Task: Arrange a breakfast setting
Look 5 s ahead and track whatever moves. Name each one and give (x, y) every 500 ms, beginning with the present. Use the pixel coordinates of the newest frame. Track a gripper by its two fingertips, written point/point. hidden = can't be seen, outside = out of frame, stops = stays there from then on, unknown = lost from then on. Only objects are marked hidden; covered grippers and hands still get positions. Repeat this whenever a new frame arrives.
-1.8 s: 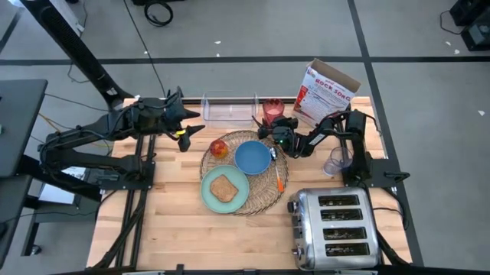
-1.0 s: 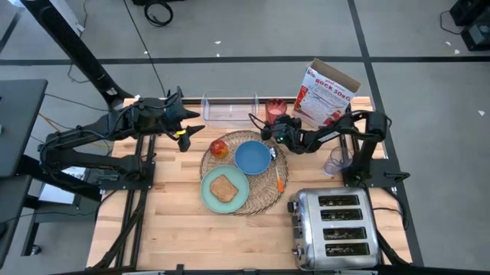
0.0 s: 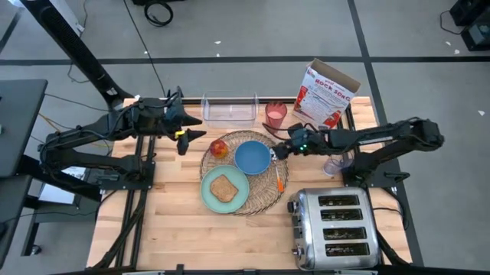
white and red cereal box: (325, 95) (325, 95) (325, 95) (325, 95) (325, 95) (325, 95) (329, 98) (341, 84) (341, 61) (318, 53) (285, 93)
robot's left gripper: (203, 122)/(206, 132) (209, 128)/(210, 139) (209, 126)/(209, 137) (213, 123)/(212, 135) (220, 125)/(217, 142) (221, 128)/(219, 144) (221, 124)/(220, 141) (222, 123)/(220, 139) (222, 126)/(221, 141) (220, 138)/(220, 151) (208, 121)/(211, 134)
robot's right gripper: (271, 147)/(283, 142) (268, 165)/(273, 148) (277, 115)/(289, 101) (321, 84)/(338, 73) (323, 93)/(337, 83) (323, 95)/(328, 91) (329, 91)/(329, 91) (343, 83)/(343, 83) (348, 59)/(348, 59) (327, 51)/(327, 51) (296, 78)/(296, 78)

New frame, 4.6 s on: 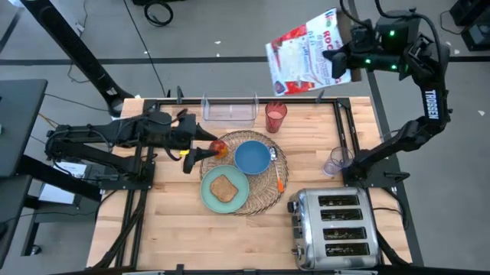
white and red cereal box: (312, 52) (278, 103) (250, 158) (246, 216) (244, 229) (233, 238) stops
robot's left gripper: (219, 139)/(219, 152) (204, 114)/(206, 126) (190, 113)/(187, 127) (195, 175)/(189, 188) (195, 213)/(192, 229) (201, 224)/(198, 242) (190, 237)/(187, 256) (186, 265)/outside (196, 251)/(198, 270) (206, 244)/(207, 264) (209, 240)/(211, 259)
robot's right gripper: (321, 53)/(321, 53) (289, 87)/(289, 87) (263, 161)/(263, 161) (259, 220)/(259, 220) (254, 241)/(254, 241) (250, 246)/(248, 239) (253, 254)/(247, 236) (260, 251)/(254, 230) (291, 232)/(290, 211) (278, 256)/(276, 232) (274, 259)/(273, 235)

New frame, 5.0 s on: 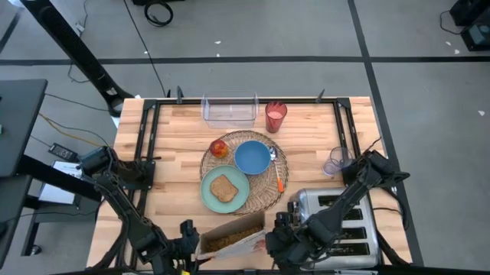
white and red cereal box: (233, 238) (235, 238) (240, 233) (249, 223) (251, 211) (240, 189) (220, 168) (204, 153) (195, 146) stops
robot's left gripper: (209, 240)/(211, 259) (214, 239)/(217, 258) (223, 227)/(228, 245) (229, 227)/(232, 239) (225, 221)/(227, 230) (222, 204)/(223, 212) (210, 188)/(210, 197) (201, 175)/(200, 185) (194, 171)/(194, 181) (196, 173)/(195, 183) (199, 172)/(199, 182)
robot's right gripper: (274, 259)/(273, 235) (278, 251)/(277, 228) (271, 251)/(269, 228) (280, 250)/(278, 225) (294, 212)/(299, 187) (297, 207)/(303, 184) (285, 208)/(286, 182) (285, 187)/(285, 157) (280, 183)/(276, 149) (258, 191)/(255, 160) (253, 187)/(252, 163)

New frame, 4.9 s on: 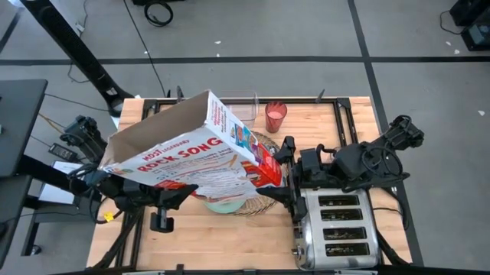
white and red cereal box: (196, 151) (204, 134) (212, 116) (224, 103) (239, 101) (261, 105) (290, 106) (298, 123) (299, 138) (301, 144) (302, 147)
robot's left gripper: (199, 172)/(199, 182) (198, 163)/(200, 183) (170, 156)/(175, 181) (157, 159)/(163, 182) (174, 149)/(181, 169) (183, 140)/(192, 158) (202, 135)/(211, 152) (225, 125)/(236, 138) (230, 123)/(241, 134) (229, 125)/(240, 137) (234, 135)/(246, 146)
robot's right gripper: (254, 188)/(252, 164) (251, 183)/(251, 162) (255, 161)/(258, 142) (260, 135)/(268, 121) (265, 131)/(274, 120) (294, 134)/(302, 122) (325, 131)/(329, 118) (333, 143)/(335, 130) (333, 153)/(333, 141) (338, 156)/(338, 145) (338, 161)/(339, 151)

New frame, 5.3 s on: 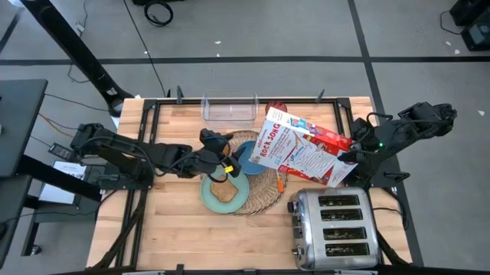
white and red cereal box: (302, 147) (305, 150) (303, 149) (302, 148) (300, 151) (300, 153) (299, 155) (299, 156) (301, 157) (299, 157) (296, 158)
robot's right gripper: (338, 162)/(339, 152) (339, 162)/(340, 152) (336, 160)/(338, 151) (333, 160)/(336, 152) (328, 159)/(332, 151) (325, 157)/(330, 150) (323, 160)/(329, 155) (322, 159)/(329, 155) (321, 158)/(329, 157) (319, 156)/(327, 156) (317, 158)/(325, 158)

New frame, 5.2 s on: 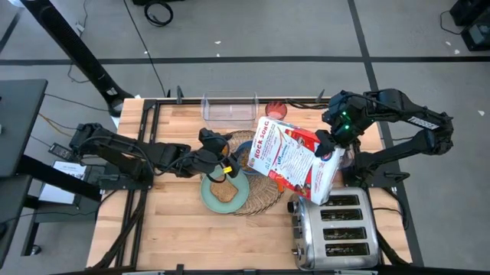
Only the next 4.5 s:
white and red cereal box: (296, 159) (296, 159) (296, 159) (296, 158) (298, 157) (299, 155) (301, 151) (300, 144) (299, 111) (297, 72)
robot's left gripper: (233, 136)/(244, 148) (232, 134)/(243, 147) (232, 134)/(243, 147) (232, 134)/(243, 147) (230, 132)/(241, 145) (227, 129)/(238, 141) (228, 124)/(238, 136) (217, 115)/(225, 128) (197, 93)/(205, 107) (188, 86)/(194, 102)
robot's right gripper: (316, 158)/(324, 158) (315, 157)/(324, 158) (314, 157)/(323, 158) (313, 157)/(322, 157) (319, 156)/(328, 156) (324, 158)/(330, 154) (325, 155)/(330, 148) (330, 152)/(334, 145) (333, 142)/(333, 134) (333, 109)/(332, 97)

